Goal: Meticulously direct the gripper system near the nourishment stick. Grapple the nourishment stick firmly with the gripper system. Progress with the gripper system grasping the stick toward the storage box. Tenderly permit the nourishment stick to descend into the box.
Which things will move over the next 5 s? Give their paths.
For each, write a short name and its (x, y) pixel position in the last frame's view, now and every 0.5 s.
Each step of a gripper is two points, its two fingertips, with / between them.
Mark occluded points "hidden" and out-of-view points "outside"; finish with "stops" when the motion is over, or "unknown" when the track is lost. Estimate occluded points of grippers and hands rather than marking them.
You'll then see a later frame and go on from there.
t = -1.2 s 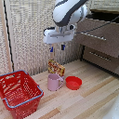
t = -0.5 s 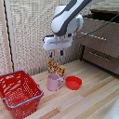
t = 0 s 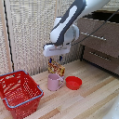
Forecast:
yellow granola bars box: (57, 70) (57, 70) (56, 70) (55, 70) (57, 68) (57, 58) (55, 46) (47, 34) (36, 33) (22, 43) (17, 62)
gripper: (61, 60)/(52, 62) (58, 64)/(50, 66) (59, 68)/(50, 70) (57, 69)/(53, 70) (58, 65)/(55, 66) (58, 55)/(56, 56) (54, 45)/(52, 45) (46, 32)/(44, 33) (34, 27)/(31, 28) (20, 37)/(16, 38) (14, 57)/(10, 58)

